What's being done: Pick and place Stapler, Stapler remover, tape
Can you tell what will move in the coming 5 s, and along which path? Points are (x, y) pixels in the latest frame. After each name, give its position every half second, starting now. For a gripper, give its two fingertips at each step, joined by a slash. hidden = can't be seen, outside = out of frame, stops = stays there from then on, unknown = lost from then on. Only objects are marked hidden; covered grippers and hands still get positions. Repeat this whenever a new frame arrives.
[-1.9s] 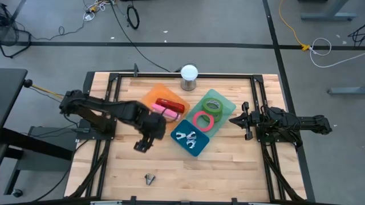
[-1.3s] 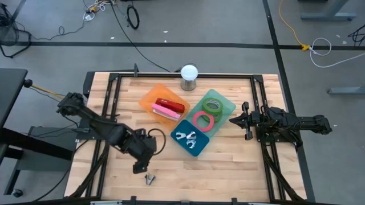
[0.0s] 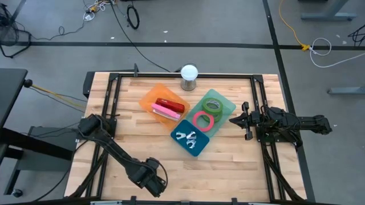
robot's left gripper: (144, 177)/(155, 184) (144, 176)/(155, 182) (145, 177)/(154, 182) (148, 177)/(153, 181) (149, 177)/(154, 180) (156, 170)/(160, 175) (170, 159)/(173, 164) (187, 140)/(189, 145) (191, 127)/(191, 133) (189, 127)/(190, 133) (188, 126)/(190, 137)

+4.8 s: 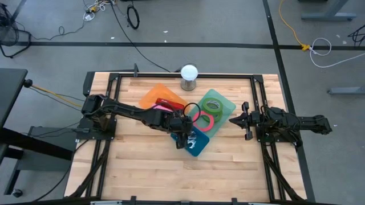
robot's left gripper: (188, 126)/(190, 135) (186, 127)/(188, 140) (175, 121)/(177, 133) (170, 110)/(170, 122) (167, 106)/(167, 118) (165, 110)/(166, 122) (168, 113)/(168, 120) (166, 113)/(166, 114) (165, 111)/(165, 111) (158, 122)/(158, 123) (152, 128)/(152, 128)

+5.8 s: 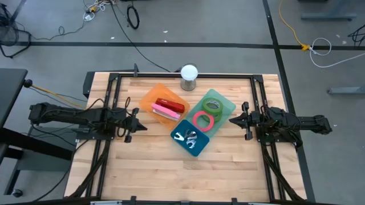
robot's left gripper: (147, 130)/(147, 130) (146, 129)/(146, 129) (143, 128)/(143, 128) (141, 127)/(141, 127) (141, 126)/(141, 126) (141, 122)/(141, 122) (143, 120)/(143, 120) (145, 120)/(145, 120) stops

